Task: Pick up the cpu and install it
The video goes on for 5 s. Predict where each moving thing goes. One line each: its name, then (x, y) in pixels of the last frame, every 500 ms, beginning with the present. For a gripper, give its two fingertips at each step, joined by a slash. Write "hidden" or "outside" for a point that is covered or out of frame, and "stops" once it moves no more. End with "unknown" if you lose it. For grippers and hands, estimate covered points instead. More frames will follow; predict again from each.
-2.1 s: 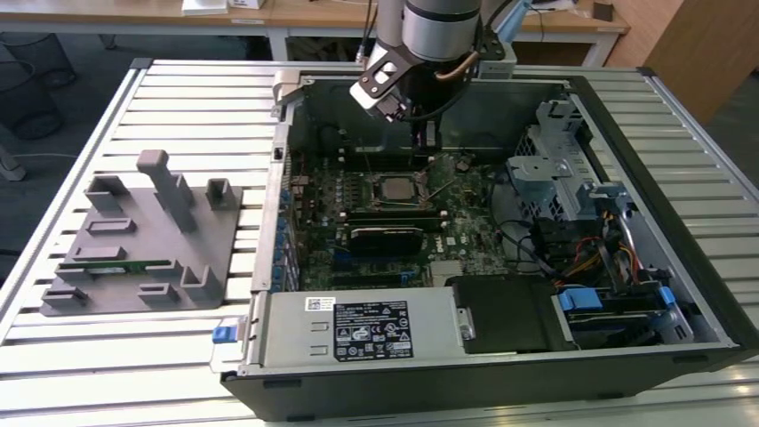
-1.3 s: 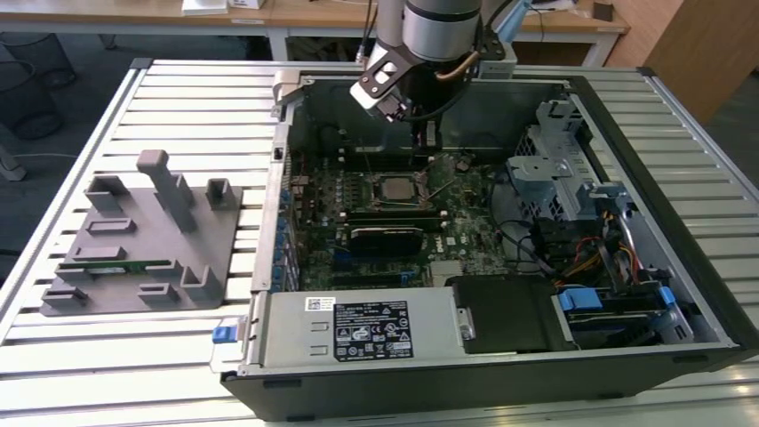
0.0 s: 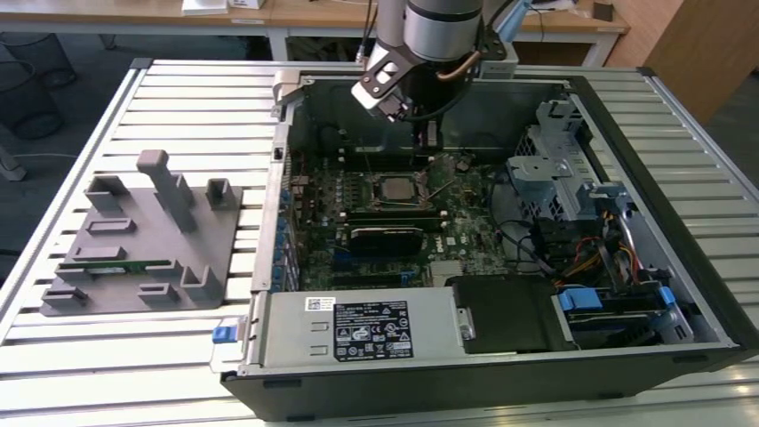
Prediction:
gripper: (418, 170)/(418, 170) (419, 170)/(419, 170) (421, 170)/(421, 170) (426, 170)/(426, 170) (431, 170)/(431, 170) (432, 166)/(432, 166) (438, 166)/(438, 166) (447, 166)/(447, 165) (448, 166)/(448, 165) (449, 166)/(449, 165) (454, 166)/(454, 165)

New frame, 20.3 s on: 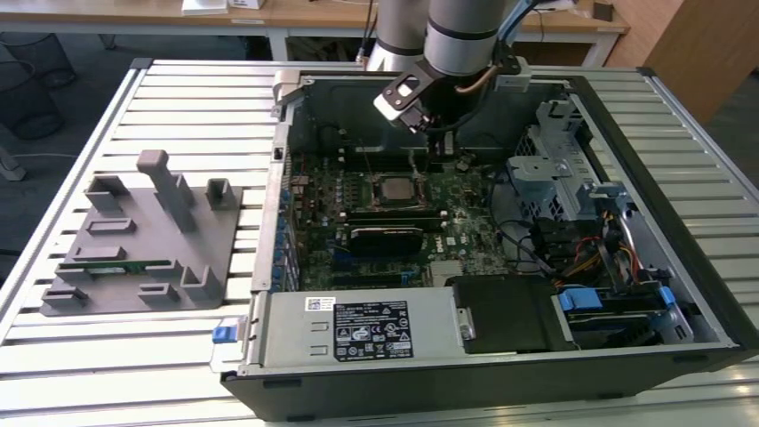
metal CPU socket retention bracket: (416, 173) (404, 183) (397, 189) stops

